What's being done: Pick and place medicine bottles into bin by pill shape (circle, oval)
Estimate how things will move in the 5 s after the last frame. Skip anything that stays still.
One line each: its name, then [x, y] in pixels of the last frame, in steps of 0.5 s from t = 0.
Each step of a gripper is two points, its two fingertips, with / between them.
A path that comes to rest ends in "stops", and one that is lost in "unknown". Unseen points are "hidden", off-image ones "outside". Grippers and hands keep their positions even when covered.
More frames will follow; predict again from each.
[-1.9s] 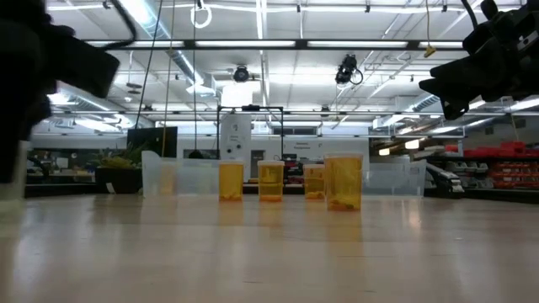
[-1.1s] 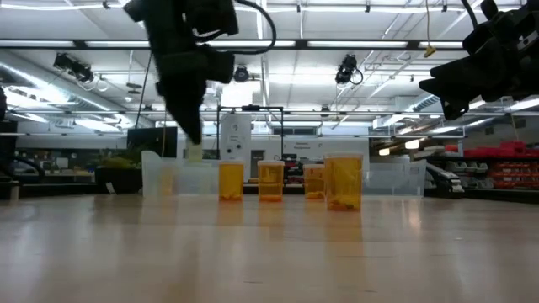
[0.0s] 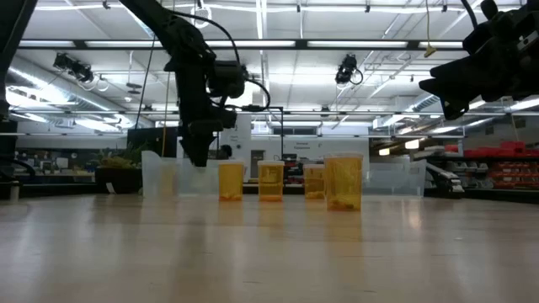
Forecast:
robot's left gripper: [198, 170]/[201, 171] [198, 171]/[202, 171] [198, 171]/[203, 171] [195, 160]/[200, 160] [195, 120]/[199, 117] [207, 75]/[209, 70] [202, 58]/[202, 52] [183, 51]/[179, 47] [161, 37]/[154, 33] [150, 40]/[144, 37] [147, 76]/[138, 74]
robot's right gripper: [429, 77]/[419, 88] [429, 77]/[419, 88] [429, 77]/[419, 88] [429, 77]/[419, 88] [429, 77]/[419, 88] [429, 77]/[419, 88] [429, 77]/[419, 88] [429, 77]/[419, 88] [429, 77]/[419, 88] [424, 73]/[415, 84] [420, 40]/[412, 53]

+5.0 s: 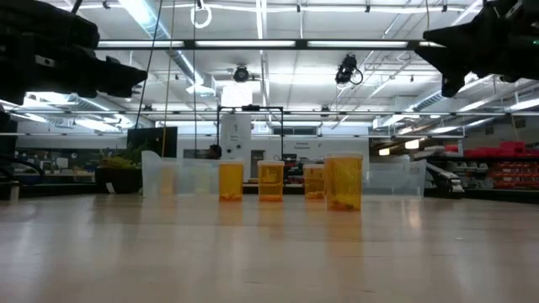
orange pill bottle: [315, 183] [315, 183] [315, 183] [315, 183] [315, 183] [315, 183] [315, 183] [315, 183] [315, 183] [321, 182] [331, 182]
robot's right gripper: [420, 40]/[412, 53] [395, 73]/[393, 82] [358, 90]/[361, 96] [333, 120]/[337, 122] [312, 134]/[316, 136] [301, 127]/[306, 129] [305, 145]/[309, 146] [304, 152]/[307, 153] [302, 156]/[304, 156] [307, 165]/[308, 166] [309, 168]/[311, 168]

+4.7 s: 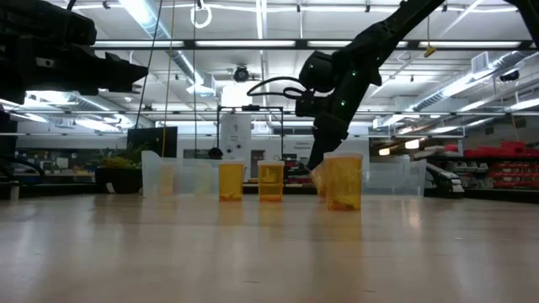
orange pill bottle: [325, 181] [335, 183] [346, 186] [356, 189] [358, 189] [355, 189] [346, 189] stops
robot's right gripper: [310, 168]/[311, 169] [318, 169]/[326, 171] [348, 170]/[355, 168] [364, 156]/[366, 155] [374, 176]/[373, 173] [375, 189]/[372, 187] [373, 193]/[368, 193] [367, 168]/[362, 167] [352, 153]/[351, 152] [352, 168]/[349, 167] [349, 177]/[346, 174]

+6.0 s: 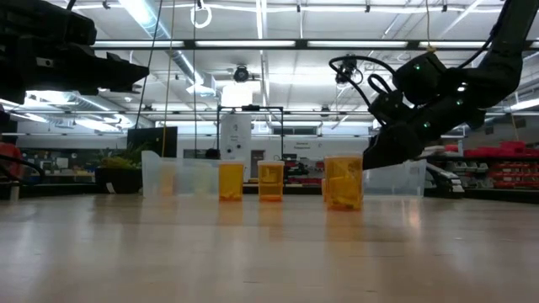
orange pill bottle: [343, 189] [343, 189] [343, 189] [343, 189] [345, 174] [346, 146] [352, 131] [372, 144] [398, 168] [405, 178] [405, 180]
robot's right gripper: [350, 169]/[348, 169] [350, 173]/[348, 173] [349, 188]/[347, 186] [349, 188]/[348, 186] [351, 179]/[352, 178] [350, 141]/[353, 142] [352, 115]/[357, 114] [371, 146]/[378, 144] [394, 163]/[401, 161] [398, 172]/[404, 172] [401, 174]/[407, 174]

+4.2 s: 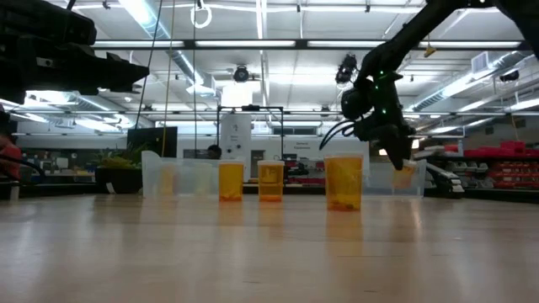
robot's right gripper: [399, 169]/[406, 168] [402, 173]/[407, 173] [396, 175]/[402, 174] [384, 178]/[390, 177] [375, 176]/[377, 172] [313, 128]/[316, 125] [270, 122]/[269, 121] [263, 140]/[260, 137] [260, 148]/[260, 147] [254, 155]/[255, 153] [262, 155]/[263, 155]

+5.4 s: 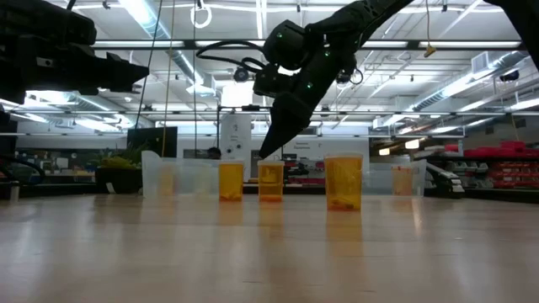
orange pill bottle: [270, 181] [270, 181] [270, 181] [271, 181] [271, 181] [271, 179] [273, 169] [293, 153] [318, 134] [344, 126] [360, 165]
robot's right gripper: [263, 155]/[264, 156] [266, 158]/[265, 159] [267, 159]/[266, 160] [266, 158]/[266, 161] [270, 168]/[270, 168] [270, 168]/[270, 169] [270, 158]/[271, 157] [290, 149]/[292, 146] [311, 121]/[315, 120] [339, 119]/[346, 118] [354, 163]/[362, 162]

